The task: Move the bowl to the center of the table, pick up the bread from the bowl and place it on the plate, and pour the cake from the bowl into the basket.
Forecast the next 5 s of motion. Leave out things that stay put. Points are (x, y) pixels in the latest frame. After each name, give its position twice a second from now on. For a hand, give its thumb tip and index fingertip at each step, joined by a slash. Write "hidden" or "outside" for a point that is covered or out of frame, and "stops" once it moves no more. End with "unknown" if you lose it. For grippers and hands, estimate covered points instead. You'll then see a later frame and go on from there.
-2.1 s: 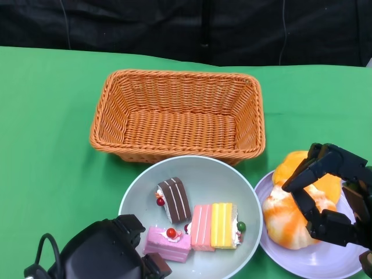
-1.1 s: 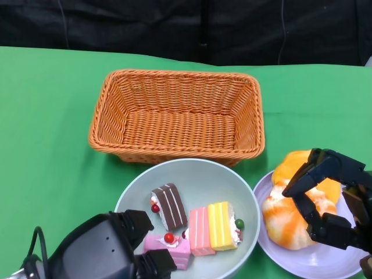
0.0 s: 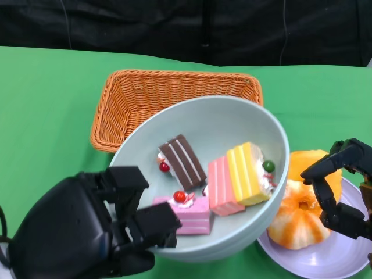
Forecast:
pale blue bowl: (198, 179) (198, 146) (198, 113) (202, 87) (215, 80) (219, 75) (211, 72) (195, 74) (184, 72) (178, 72) (180, 74)
chocolate cake slice: (181, 163) (179, 137) (178, 111) (183, 98) (188, 99) hidden hidden hidden hidden hidden hidden
salmon pink cake slice: (223, 187) (219, 154) (216, 122) (212, 97) hidden hidden hidden hidden hidden hidden hidden
yellow cake slice: (249, 173) (244, 139) (239, 105) (230, 74) (228, 69) hidden hidden hidden hidden hidden hidden
magenta cake slice with cherry: (182, 214) (184, 180) (186, 145) (173, 117) (176, 108) hidden hidden hidden hidden hidden hidden
left robot hand: (152, 260)/(171, 244) (156, 219)/(174, 199) (160, 177)/(178, 153) (177, 141)/(186, 112) (190, 125)/(195, 95) (193, 112)/(191, 86) (188, 101)/(182, 79) (170, 94)/(163, 76) (156, 81)/(153, 69) (147, 73)/(148, 65) (147, 73)/(151, 65)
right robot hand: (306, 183)/(301, 176) (306, 187)/(300, 178) (306, 192)/(300, 181) (304, 194)/(297, 182) (302, 194)/(296, 182) (301, 195)/(295, 183) (301, 196)/(294, 185) (299, 198)/(292, 186) (298, 199)/(291, 187) (297, 200)/(291, 189) (297, 200)/(291, 191)

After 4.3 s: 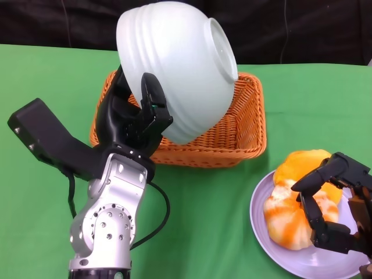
pale blue bowl: (177, 71) (179, 73) (181, 75) (183, 76) (185, 76) (186, 76) (186, 76) (186, 77) (186, 74) (185, 70) (185, 67)
left robot hand: (147, 73)/(146, 65) (147, 73)/(149, 65) (147, 73)/(152, 66) (144, 78)/(154, 69) (141, 87)/(154, 74) (140, 90)/(155, 76) (141, 91)/(155, 76) (141, 92)/(156, 77) (141, 89)/(155, 74) (140, 85)/(153, 71) (141, 83)/(153, 69)
right robot hand: (298, 200)/(291, 188) (297, 200)/(291, 190) (296, 200)/(290, 192) (296, 201)/(290, 193) (296, 202)/(290, 194) (296, 203)/(290, 195) (296, 203)/(290, 195) (295, 203)/(290, 196) (294, 204)/(289, 196) stops

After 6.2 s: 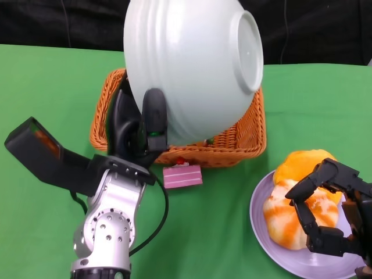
pale blue bowl: (192, 65) (203, 85) (194, 101) (179, 130) (170, 173) (132, 193) (104, 201) (77, 202) (64, 208) (40, 223) (27, 227)
left robot hand: (154, 88)/(161, 71) (186, 134)/(176, 111) (198, 175)/(186, 152) (187, 219)/(186, 201) (163, 258)/(171, 243) (128, 276)/(139, 265) (103, 278)/(115, 274) (83, 278)/(95, 275) (73, 278)/(85, 276) (69, 278)/(80, 278) (67, 278)/(77, 278)
right robot hand: (291, 204)/(285, 196) (292, 203)/(287, 196) (292, 203)/(287, 195) (294, 203)/(289, 195) (295, 203)/(289, 195) (296, 203)/(290, 194) (299, 202)/(292, 191) (299, 202)/(292, 191) stops

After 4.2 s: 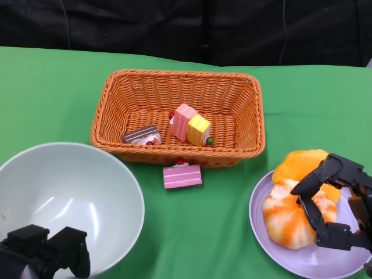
pale blue bowl: (63, 212) (24, 230) (29, 226) (36, 230) (38, 231) (38, 231) (38, 231) (37, 232) (26, 235) (19, 237) (18, 237)
left robot hand: (72, 278)/(84, 278) (67, 278)/(77, 278) (67, 278)/(76, 278) (88, 276)/(104, 262) (143, 248)/(140, 195) (162, 209)/(143, 161) (165, 196)/(146, 161) (169, 190)/(154, 165) (167, 191)/(151, 172) (167, 190)/(148, 171) (168, 189)/(146, 167)
right robot hand: (298, 202)/(291, 192) (297, 203)/(290, 193) (296, 203)/(289, 193) (296, 202)/(288, 193) (294, 204)/(286, 194) (291, 205)/(283, 196) (290, 206)/(282, 196) (291, 208)/(283, 197) stops

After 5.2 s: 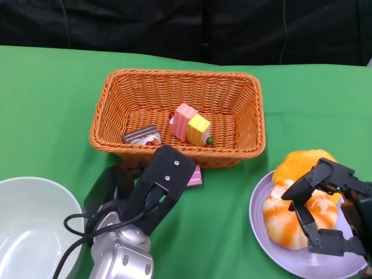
left robot hand: (169, 189)/(145, 166) (174, 188)/(150, 163) (178, 187)/(152, 159) (182, 186)/(154, 155) (187, 186)/(163, 156) (193, 187)/(176, 159) (191, 188)/(170, 162) (190, 189)/(164, 166) (188, 189)/(157, 166) (187, 189)/(155, 166) (188, 188)/(153, 163)

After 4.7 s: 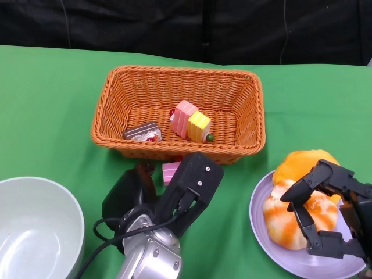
left robot hand: (187, 189)/(154, 166) (188, 187)/(153, 161) (189, 185)/(153, 157) (191, 184)/(159, 157) (193, 183)/(164, 157) (192, 184)/(167, 161) (190, 186)/(169, 166) (189, 188)/(171, 170) (188, 191)/(173, 174) (188, 194)/(176, 177) (192, 198)/(180, 183)

